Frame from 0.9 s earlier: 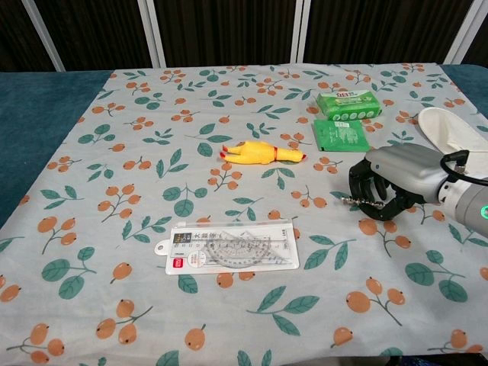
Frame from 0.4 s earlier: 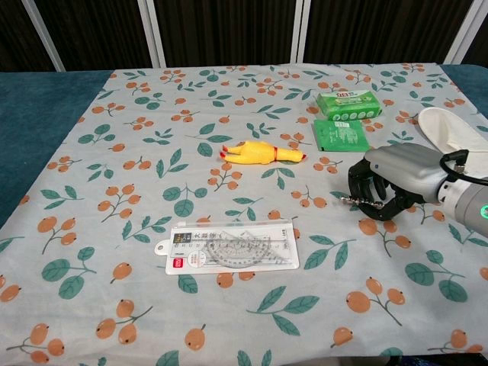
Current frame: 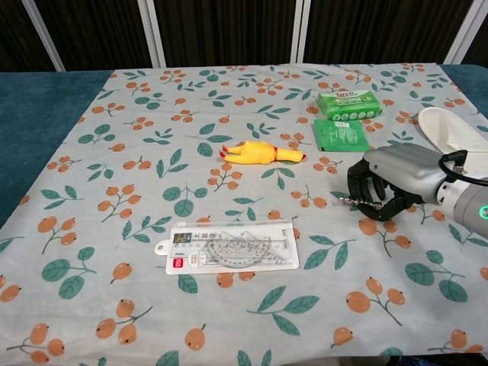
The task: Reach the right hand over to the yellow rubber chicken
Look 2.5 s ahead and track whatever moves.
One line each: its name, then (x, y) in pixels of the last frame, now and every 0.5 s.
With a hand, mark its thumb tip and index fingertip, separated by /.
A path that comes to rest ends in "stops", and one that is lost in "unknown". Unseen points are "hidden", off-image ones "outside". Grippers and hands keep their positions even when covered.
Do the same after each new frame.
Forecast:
silver beaded hair clip: (361, 202) (366, 190) (379, 156) (354, 108) (310, 109) (282, 100)
five-fingered robot hand: (361, 207)/(355, 199) (365, 195)/(359, 187) (378, 160)/(370, 153) (356, 112)/(348, 106) (314, 113)/(307, 107) (287, 104)/(280, 97)

